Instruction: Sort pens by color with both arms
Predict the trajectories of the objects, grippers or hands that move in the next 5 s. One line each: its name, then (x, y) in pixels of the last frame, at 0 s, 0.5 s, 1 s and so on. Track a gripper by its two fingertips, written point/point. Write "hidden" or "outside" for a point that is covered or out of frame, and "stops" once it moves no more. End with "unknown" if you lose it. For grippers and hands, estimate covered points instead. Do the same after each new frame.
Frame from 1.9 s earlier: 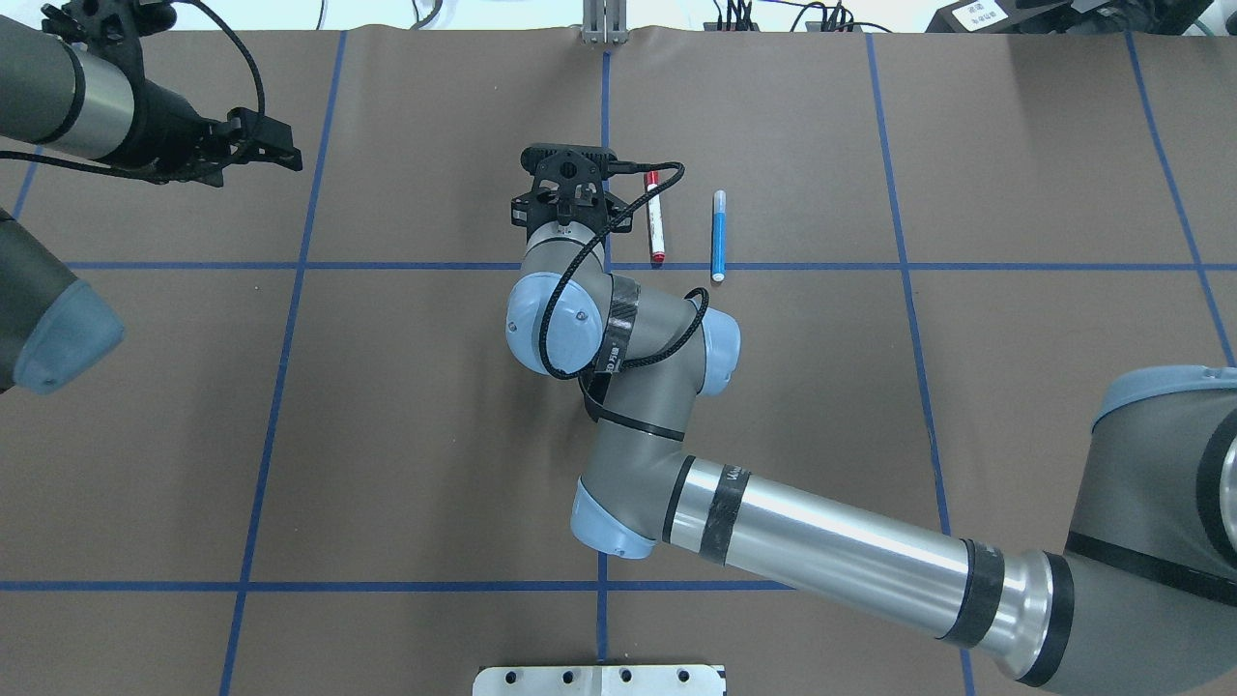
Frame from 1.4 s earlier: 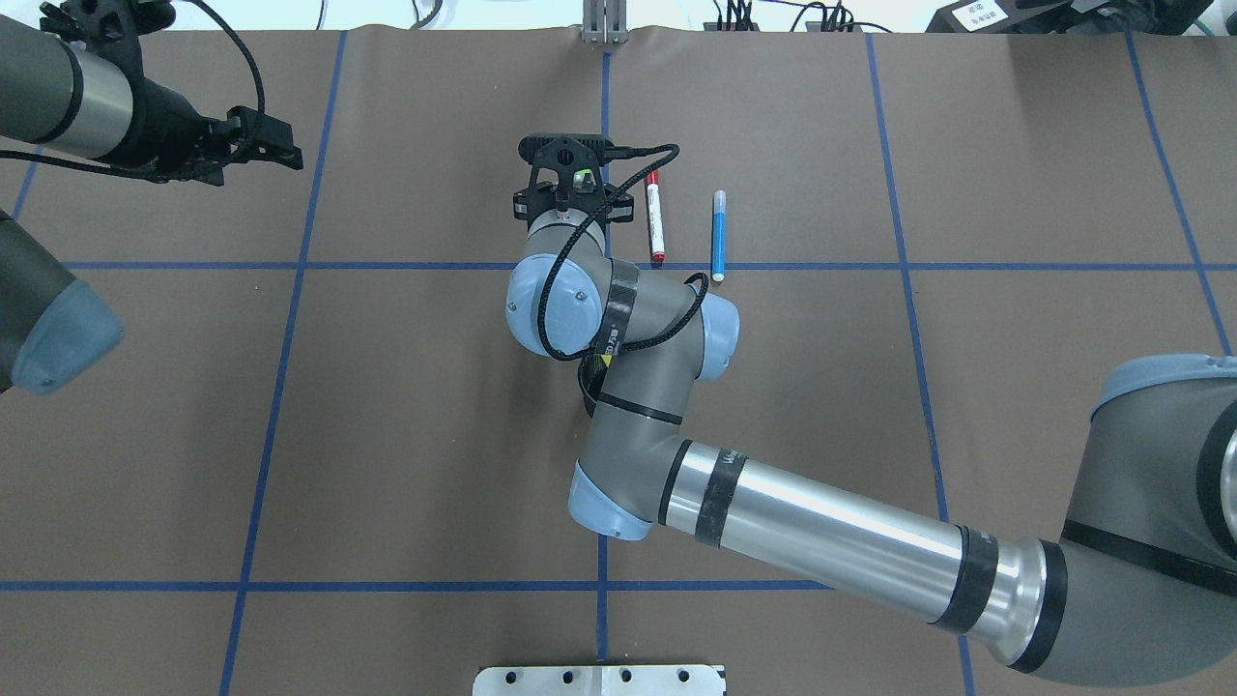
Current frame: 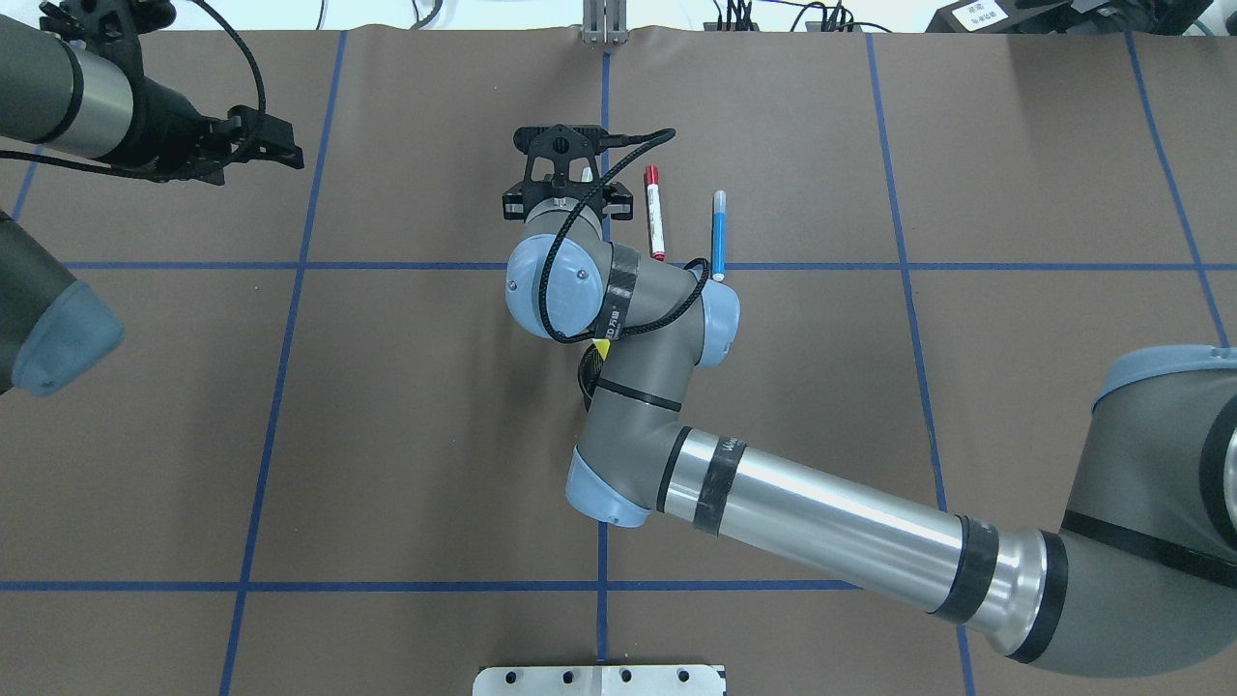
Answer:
robot's left gripper: (225, 175)/(299, 160) (248, 172)/(321, 151) (341, 217)/(418, 188) (469, 268)/(543, 230) (537, 297)/(607, 255) (566, 343)/(633, 302) (578, 352)/(632, 317) (583, 354)/(631, 323) stops
robot's right gripper: (552, 181)/(595, 182) (594, 159)/(644, 164) (763, 146)/(822, 160) (885, 129)/(952, 156) (903, 135)/(970, 163) (904, 137)/(971, 164) (905, 139)/(971, 167) (907, 141)/(974, 169) stops

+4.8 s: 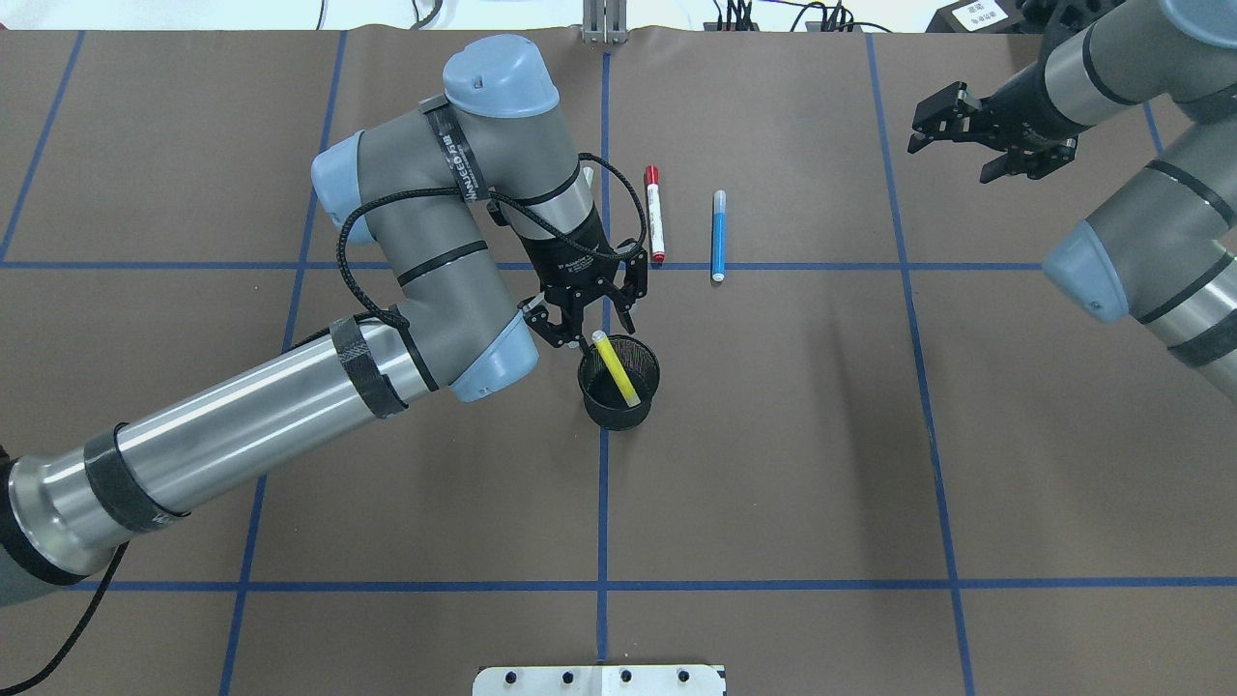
yellow marker: (615, 369) (618, 368) (620, 364) (615, 317) (604, 268) (552, 208) (501, 148) (490, 144) (501, 170) hidden hidden
robot's left gripper: (588, 354)/(628, 330) (594, 352)/(622, 335) (603, 347)/(615, 340) (606, 318)/(618, 310) (576, 236)/(589, 227) (520, 122)/(533, 111) (470, 107)/(483, 100) (487, 149)/(500, 144) (497, 167)/(509, 162) (483, 152)/(495, 147) (488, 157)/(499, 151)

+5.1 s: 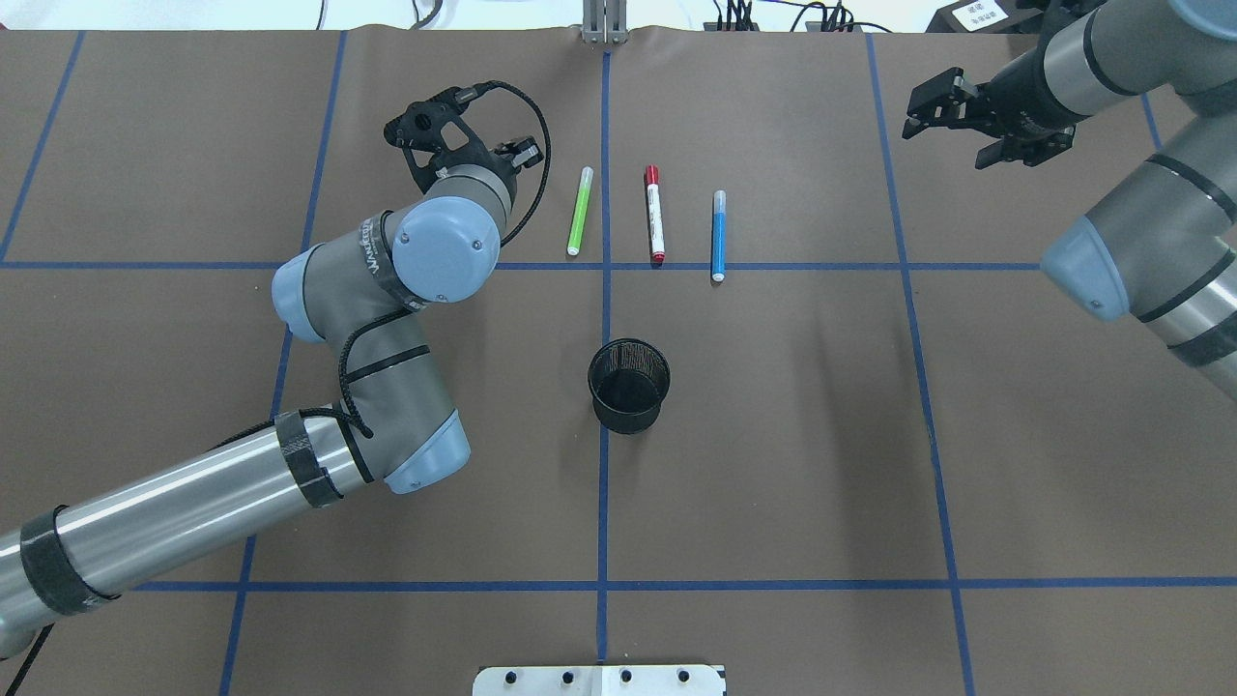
robot's left gripper: (490, 157)/(501, 151) (494, 156)/(504, 150) (499, 167)/(510, 162) (489, 182)/(532, 161) (488, 185)/(553, 156) (361, 185)/(437, 179) (145, 190)/(224, 208) outside/(39, 228) outside outside outside
robot's right gripper: (907, 133)/(975, 161) (909, 135)/(976, 162) (910, 135)/(977, 163) (910, 136)/(978, 163) (908, 134)/(975, 162) (926, 124)/(995, 146) (1000, 149)/(1072, 151) (1147, 173)/(1222, 155) outside outside outside

